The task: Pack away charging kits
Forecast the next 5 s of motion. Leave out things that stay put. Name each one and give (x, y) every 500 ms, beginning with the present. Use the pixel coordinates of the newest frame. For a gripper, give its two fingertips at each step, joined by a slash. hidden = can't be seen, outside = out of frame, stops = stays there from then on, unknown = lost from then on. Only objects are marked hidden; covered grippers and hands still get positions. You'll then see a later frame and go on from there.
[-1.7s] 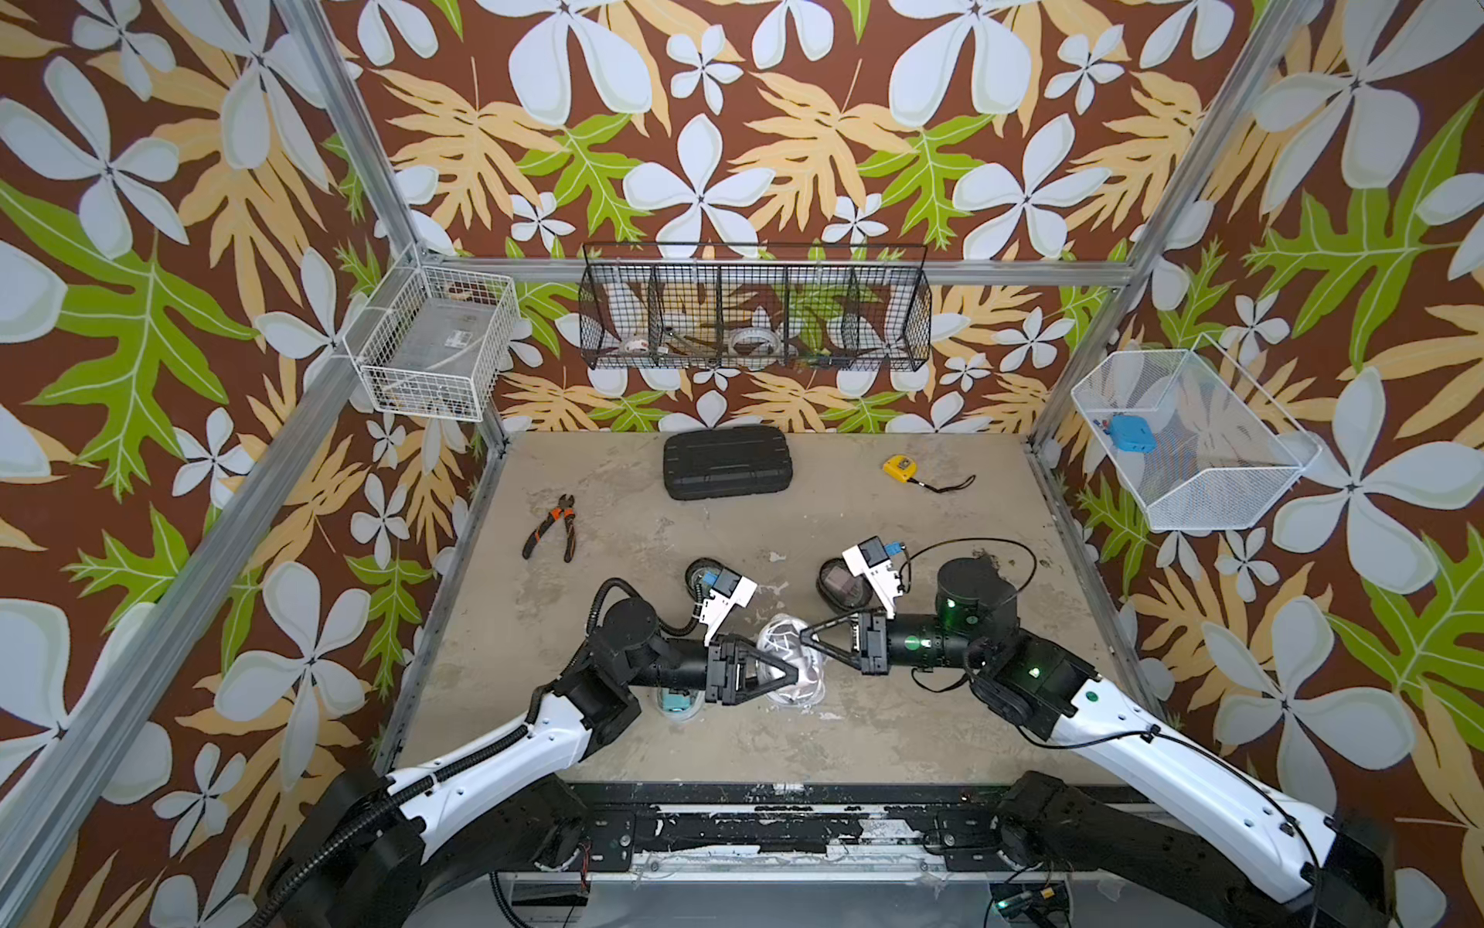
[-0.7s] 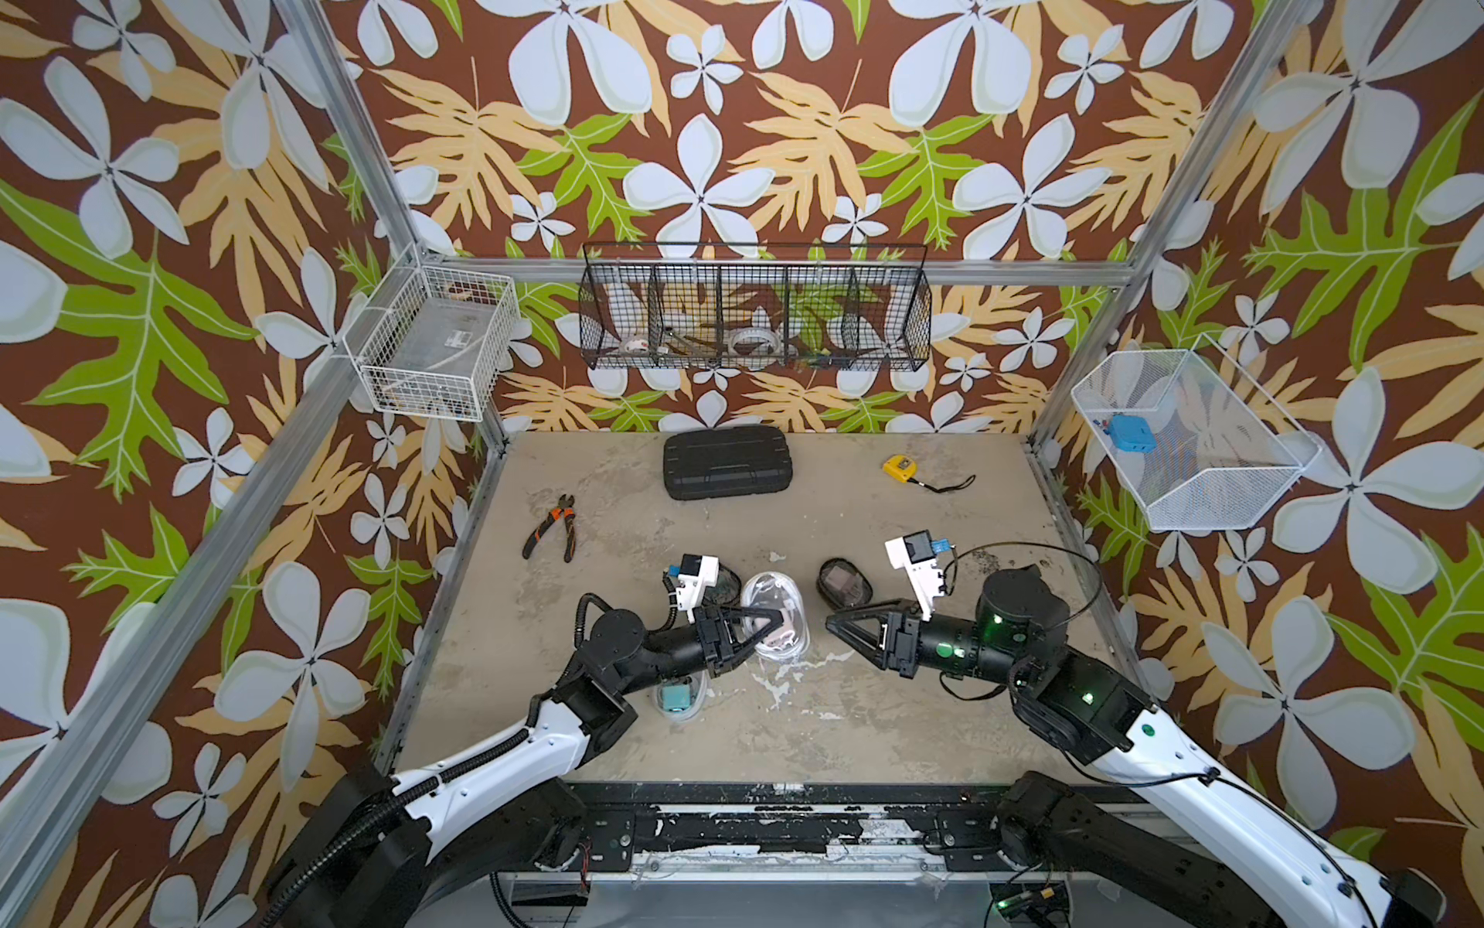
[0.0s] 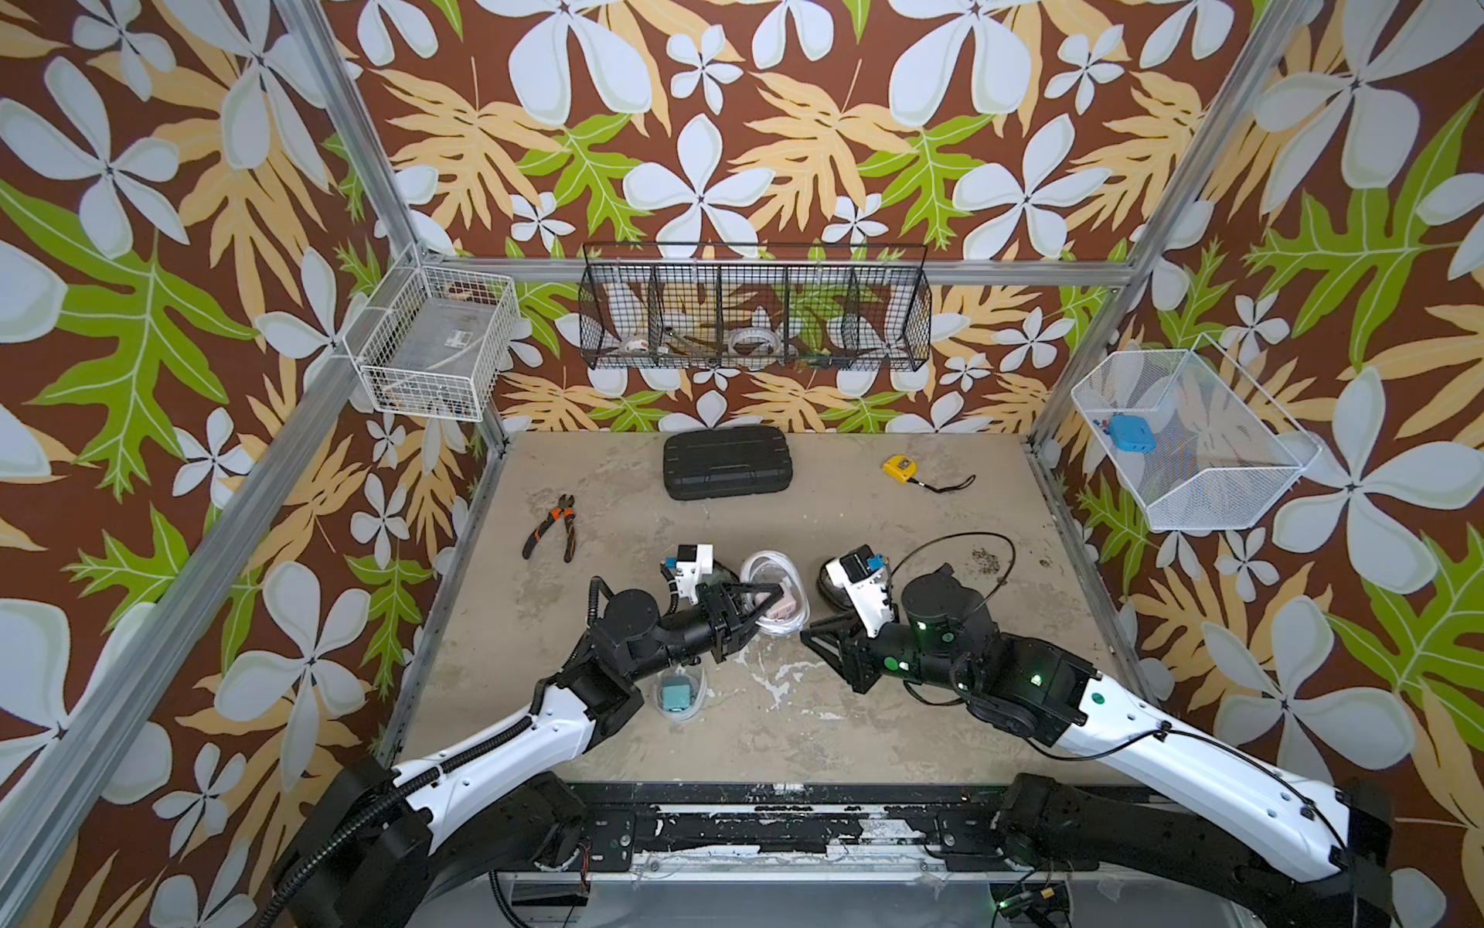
clear pouch with white cable and pink charger: (774, 594) (774, 602) (774, 610) (775, 614) (776, 613) (777, 612) (777, 611) (777, 629) (791, 653) (803, 674) (798, 683)
robot's left gripper: (778, 600)/(779, 589) (777, 604)/(778, 592) (773, 604)/(775, 593) (779, 630)/(783, 622) (778, 623)/(781, 613) (778, 625)/(780, 615) (778, 621)/(780, 612) (777, 627)/(779, 618) (788, 660)/(793, 659) (800, 674)/(806, 684) (796, 687)/(801, 698)
robot's right gripper: (801, 636)/(810, 630) (792, 636)/(796, 632) (814, 617)/(815, 617) (815, 605)/(816, 604) (812, 674)/(822, 657) (795, 655)/(802, 642) (806, 640)/(806, 639) (818, 602)/(818, 602) (827, 564)/(843, 549) (811, 645)/(817, 621) (809, 671)/(811, 656)

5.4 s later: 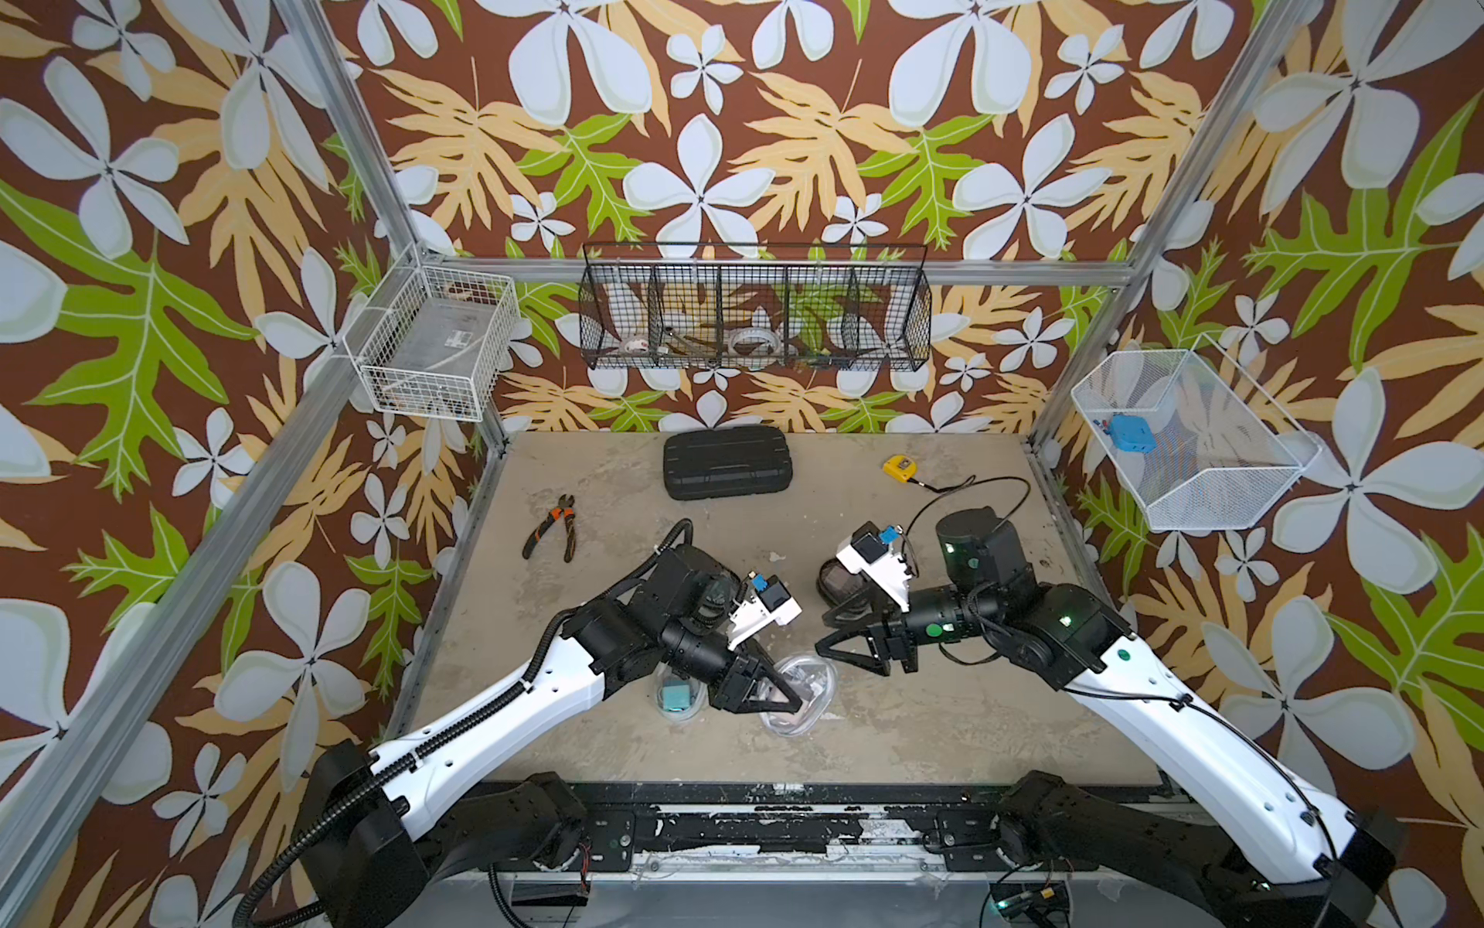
clear pouch with white cable and pink charger: (798, 694) (795, 694) (793, 678) (791, 662) (795, 631) (800, 602) (797, 590) (785, 566) stops
robot's left gripper: (794, 694)/(799, 705) (795, 697)/(798, 708) (794, 697)/(798, 709) (785, 698)/(791, 721) (784, 626)/(788, 629) (792, 593)/(795, 591) (789, 585)/(789, 580) (775, 563)/(780, 552) stops
robot's right gripper: (817, 648)/(823, 623) (809, 684)/(812, 651) (807, 679)/(807, 678) (809, 654)/(809, 654) (822, 609)/(822, 610) (821, 597)/(821, 597) (830, 590)/(837, 588) (793, 625)/(807, 614) (791, 613)/(805, 604) stops

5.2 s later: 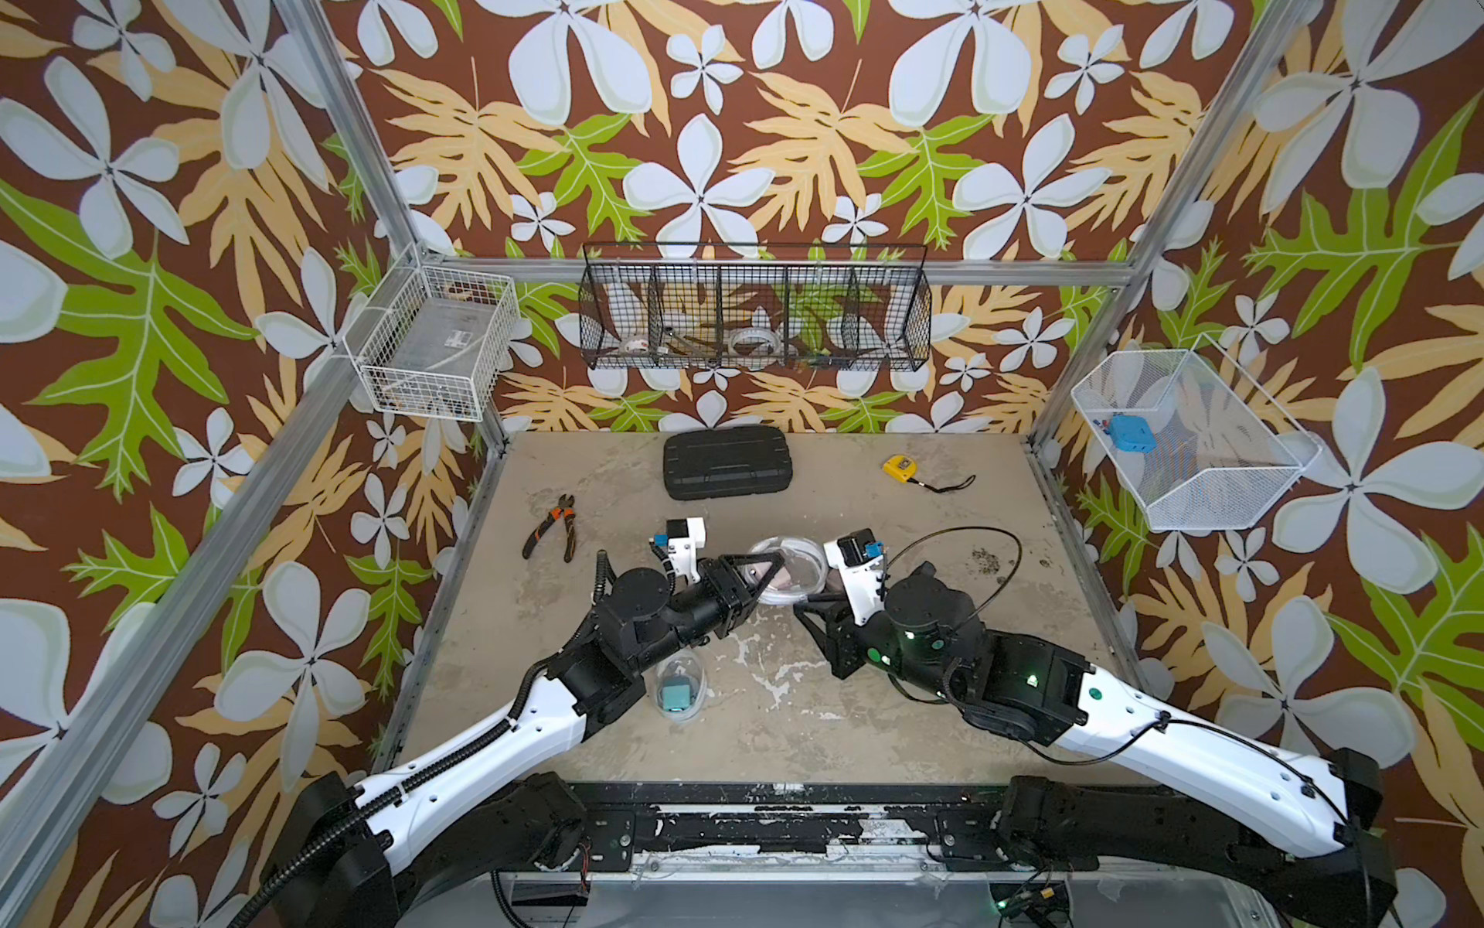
clear pouch with white cable and pink charger: (786, 571) (784, 569) (782, 567) (784, 569) (777, 576) (784, 620) (783, 637) (779, 629) (774, 614) (762, 596) (759, 573)
robot's left gripper: (775, 570)/(781, 558) (774, 569)/(779, 557) (773, 567)/(778, 555) (773, 570)/(778, 558) (771, 571)/(779, 567) (783, 620)/(788, 628) (782, 630)/(787, 638) (771, 630)/(778, 637) (781, 599)/(784, 595) (761, 574)/(764, 565) (756, 559)/(759, 546)
robot's right gripper: (795, 607)/(807, 600) (789, 604)/(800, 598) (800, 597)/(800, 596) (826, 583)/(826, 583) (820, 571)/(835, 561) (802, 616)/(813, 598) (803, 630)/(804, 630) (805, 620)/(805, 620) (802, 607)/(802, 607) (817, 608)/(825, 599) (785, 642)/(799, 625)

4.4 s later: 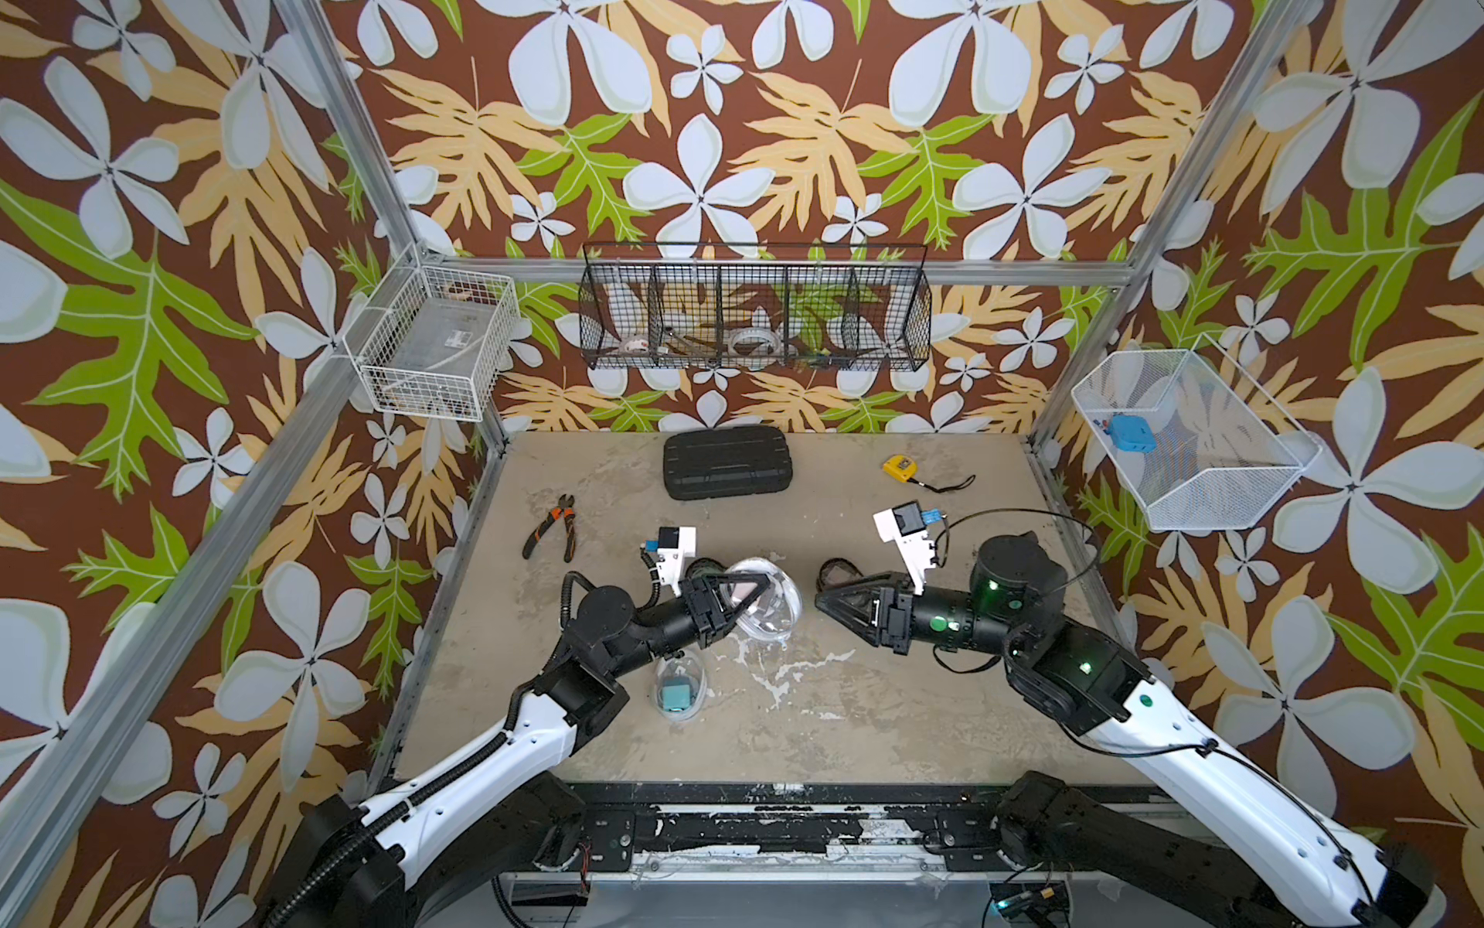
clear pouch with white cable and pink charger: (763, 601) (760, 578) (758, 571) stops
robot's left gripper: (764, 586)/(766, 579) (755, 557)/(759, 544) stops
robot's right gripper: (816, 599)/(823, 593) (785, 645)/(799, 629) (782, 622)/(796, 607) (775, 618)/(782, 609) (783, 606)/(784, 606) (790, 601)/(791, 601) (784, 616)/(784, 616) (795, 613)/(795, 613) (784, 637)/(784, 636) (784, 627)/(792, 615) (778, 616)/(786, 604)

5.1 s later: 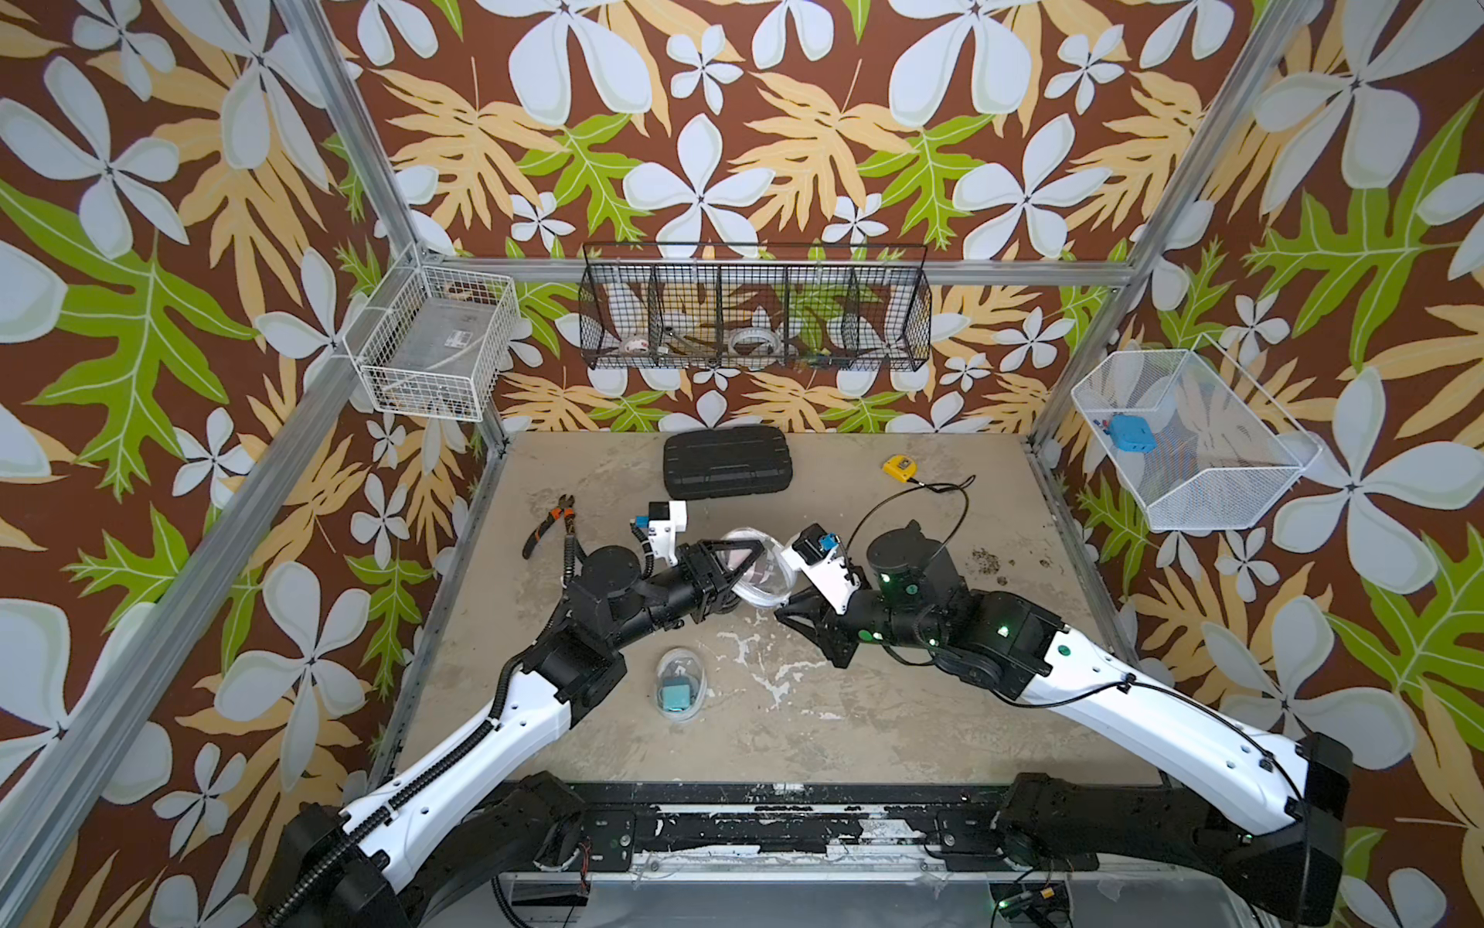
clear pouch with white cable and pink charger: (756, 566) (758, 566) (758, 571) (768, 596) (768, 608) (763, 609) (756, 596) (751, 585) stops
robot's left gripper: (756, 557)/(761, 546) (756, 557)/(760, 546) (759, 564)/(764, 554) (771, 585)/(780, 583) (775, 597)/(782, 599) (767, 610)/(777, 612) (766, 594)/(771, 593) (761, 583)/(763, 575) stops
robot's right gripper: (776, 616)/(782, 607) (788, 603)/(788, 603) (796, 592)/(797, 591) (814, 591)/(827, 569) (790, 618)/(793, 611) (786, 618)/(786, 618) (782, 601)/(782, 601) (805, 603)/(807, 597) (784, 622)/(790, 610) (774, 617)/(781, 604) (775, 613)/(776, 612)

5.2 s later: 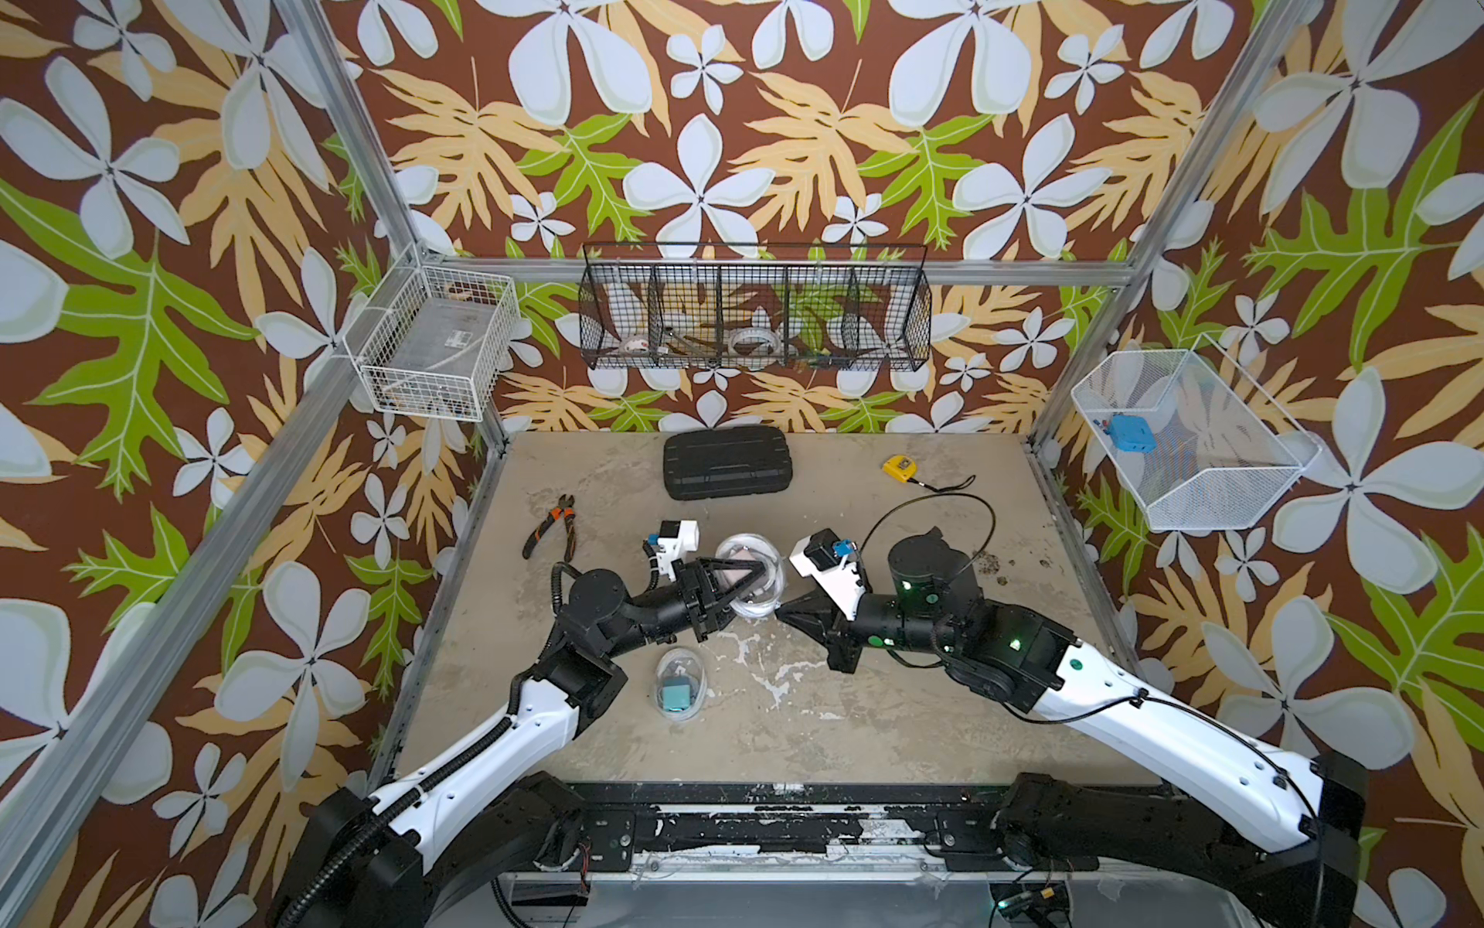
robot's right gripper: (777, 613)/(777, 613) (787, 607)/(787, 607) (803, 579)/(804, 579) (789, 618)/(798, 598) (782, 632)/(789, 611) (774, 631)/(783, 607) (783, 613)/(784, 612) (795, 600)/(796, 599) (796, 597)/(797, 596) (792, 588)/(792, 587) (786, 582)/(787, 581)

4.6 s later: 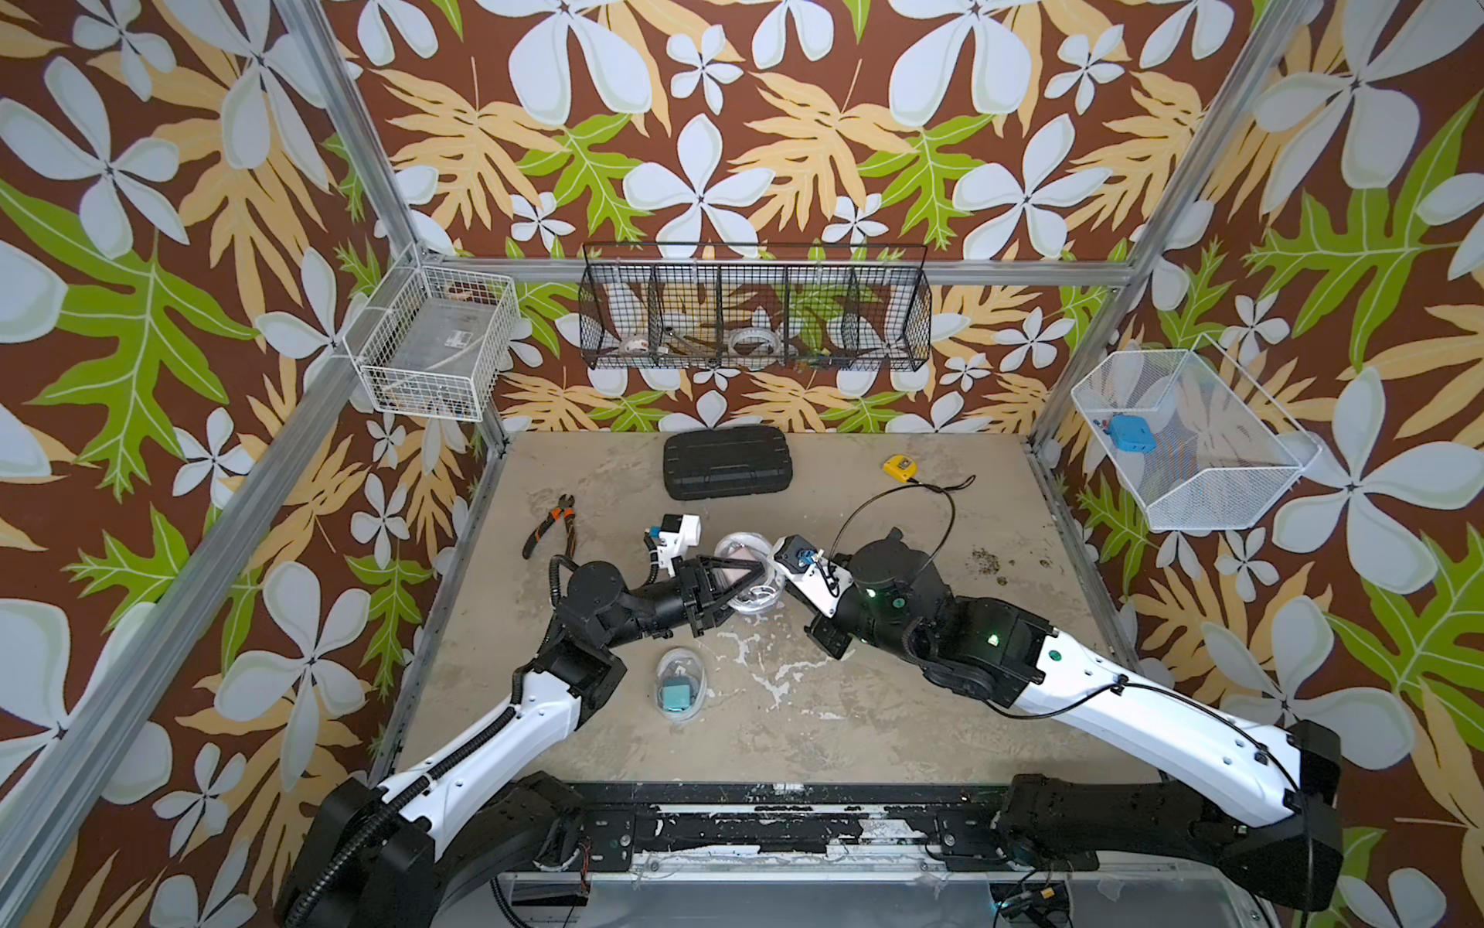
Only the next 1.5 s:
robot's left gripper: (764, 582)/(763, 570) (764, 592)/(764, 583) (762, 593)/(765, 587) (758, 607)/(764, 605)

